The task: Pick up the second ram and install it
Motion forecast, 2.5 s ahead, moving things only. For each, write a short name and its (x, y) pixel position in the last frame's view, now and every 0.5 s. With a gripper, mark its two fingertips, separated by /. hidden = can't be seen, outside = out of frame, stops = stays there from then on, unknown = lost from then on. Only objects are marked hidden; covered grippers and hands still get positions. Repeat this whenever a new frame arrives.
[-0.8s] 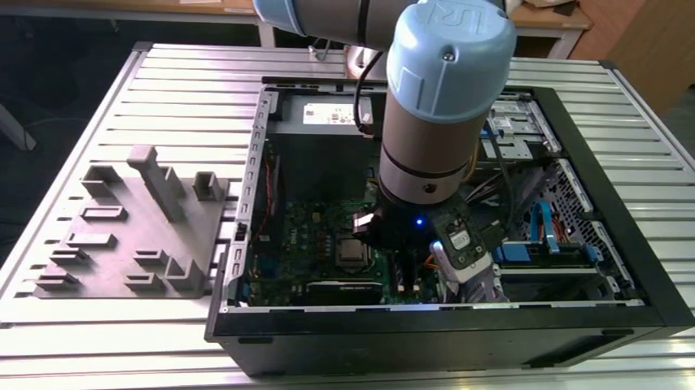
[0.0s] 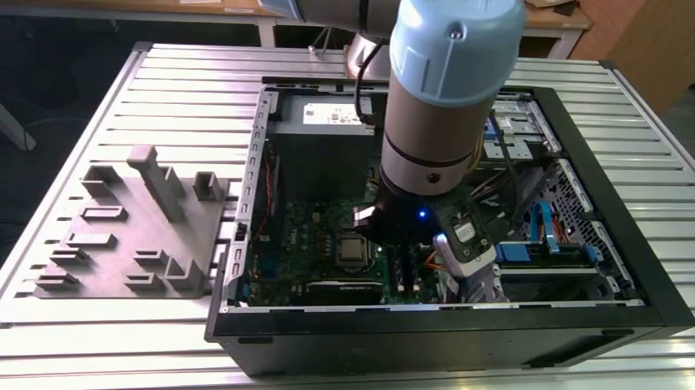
gripper: (405, 258)/(405, 258) (406, 255)/(406, 255) (406, 254)/(406, 254) (405, 249)/(405, 249) (404, 243)/(404, 243) (404, 239)/(404, 239)

